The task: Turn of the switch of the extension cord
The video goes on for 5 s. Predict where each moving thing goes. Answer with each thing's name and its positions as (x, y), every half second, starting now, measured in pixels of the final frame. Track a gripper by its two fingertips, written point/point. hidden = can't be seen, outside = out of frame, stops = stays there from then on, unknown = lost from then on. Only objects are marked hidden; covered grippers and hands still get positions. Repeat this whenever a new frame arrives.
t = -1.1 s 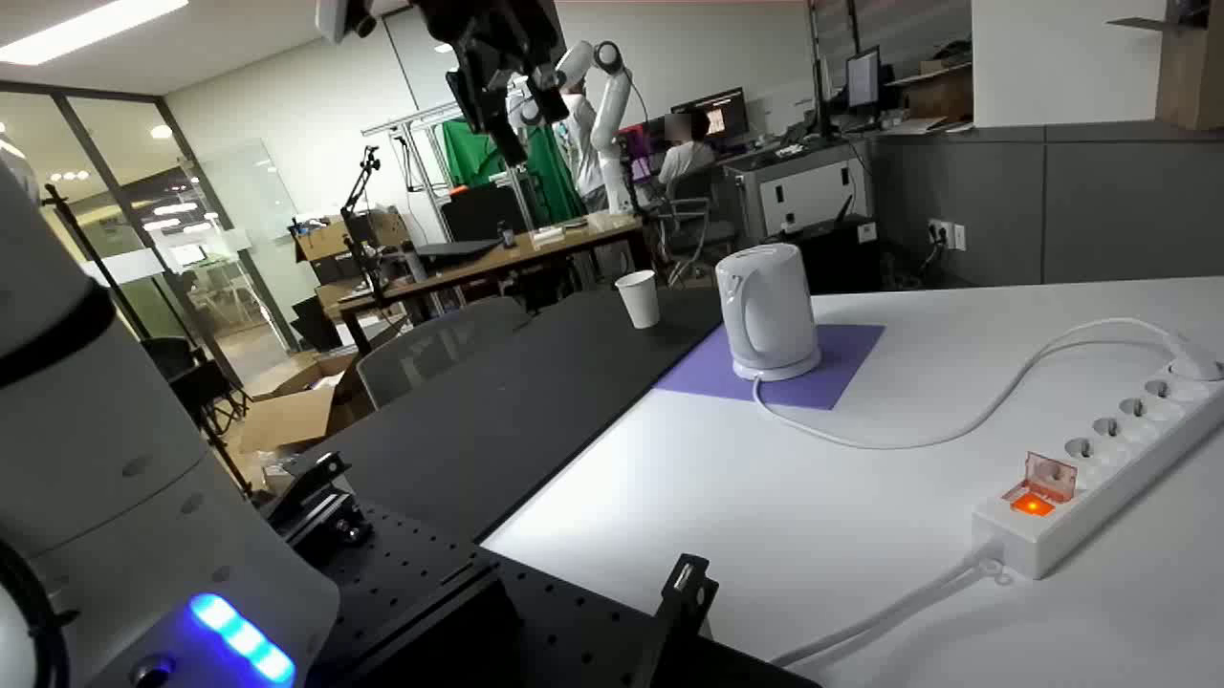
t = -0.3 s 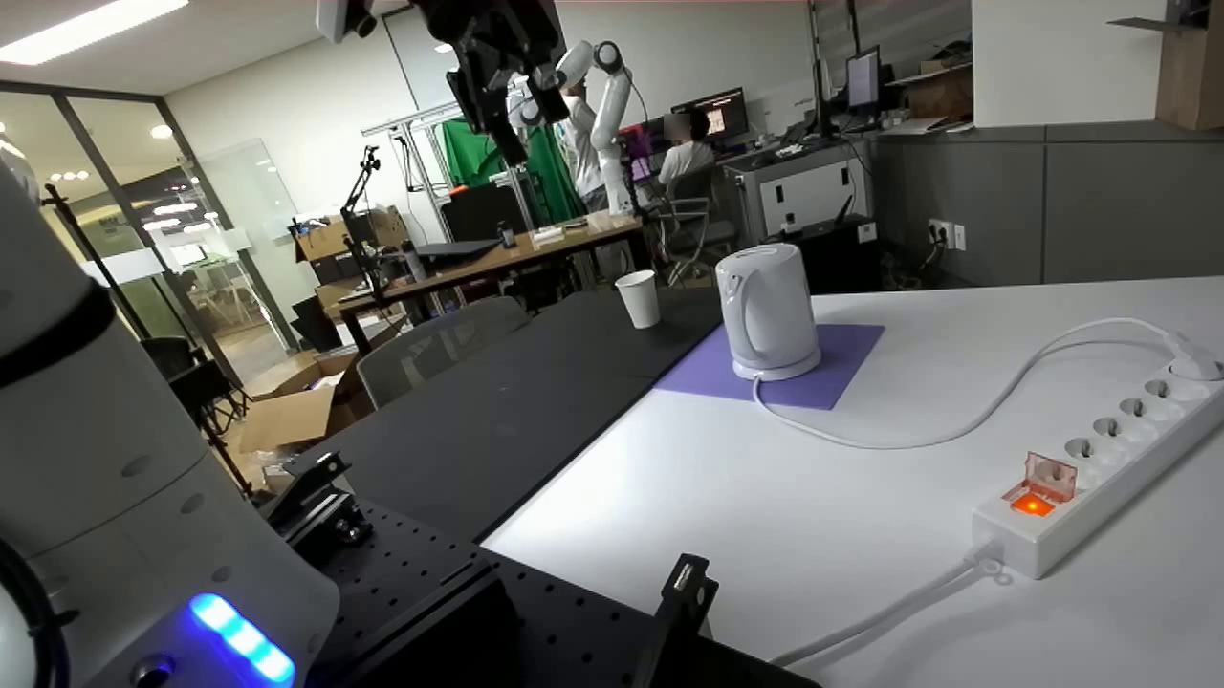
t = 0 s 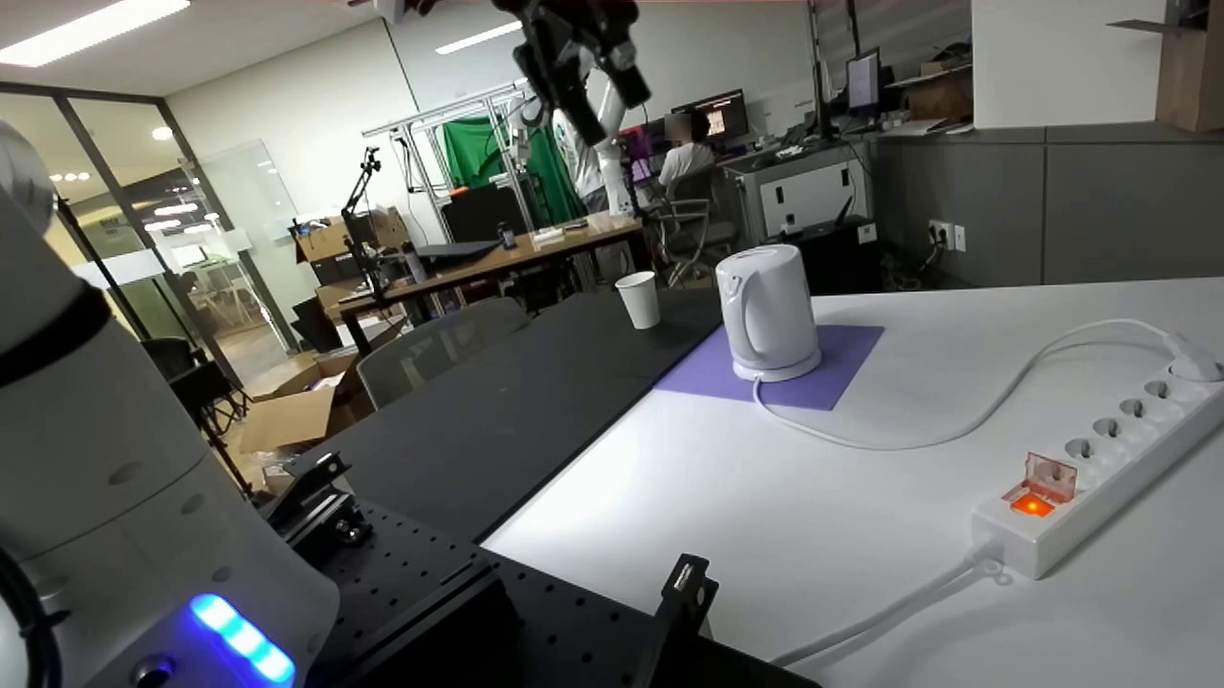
black two-finger gripper: (595, 141)/(639, 101) (788, 181)/(819, 173) (908, 227)/(920, 224) (936, 231)/(948, 227) (937, 323)/(949, 319) (972, 395)/(983, 391) (1020, 452)/(1031, 448) (1068, 504)/(1077, 500) (1079, 504)/(1091, 500) (1070, 506)/(1081, 502) (1051, 505)/(1062, 503)

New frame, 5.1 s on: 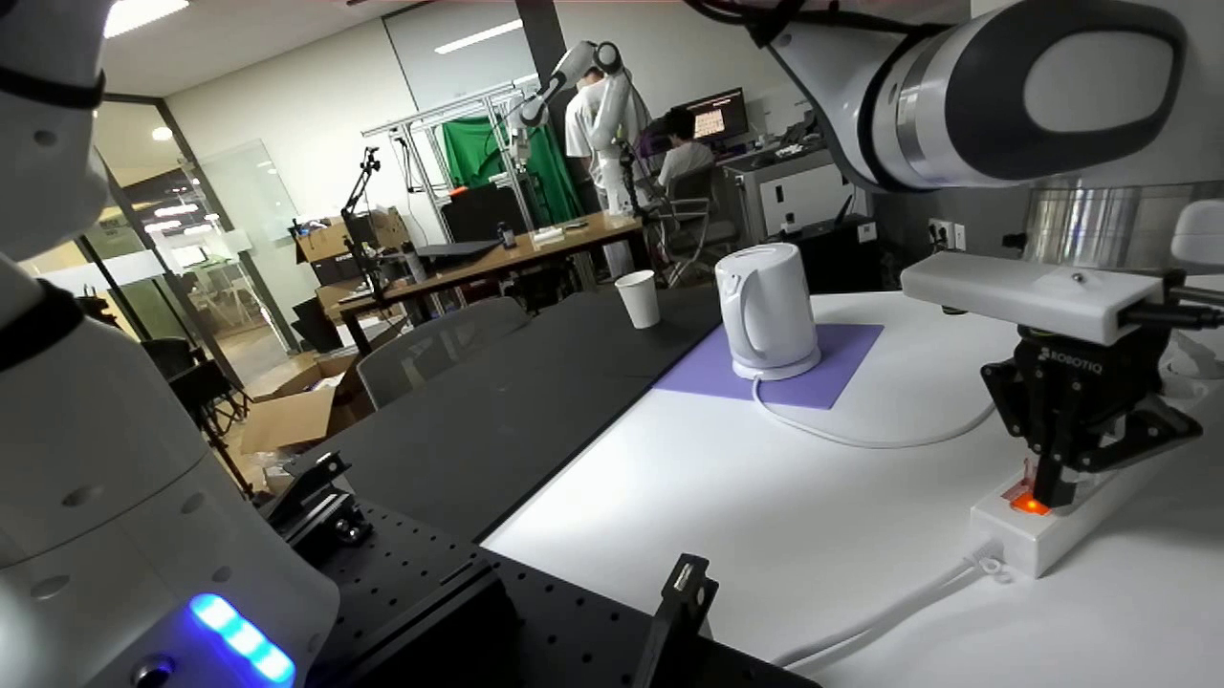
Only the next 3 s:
white power strip with red switch: (1113, 466) (1113, 466) (1113, 466) (1091, 469) (1066, 472) (1048, 476) (1058, 484)
black two-finger gripper: (1048, 505)/(1059, 503) (1037, 507)/(1049, 505) (1027, 510)/(1038, 508) (993, 512)/(1005, 510) (957, 514)/(968, 512) (923, 495)/(934, 492) (899, 388)/(910, 384)

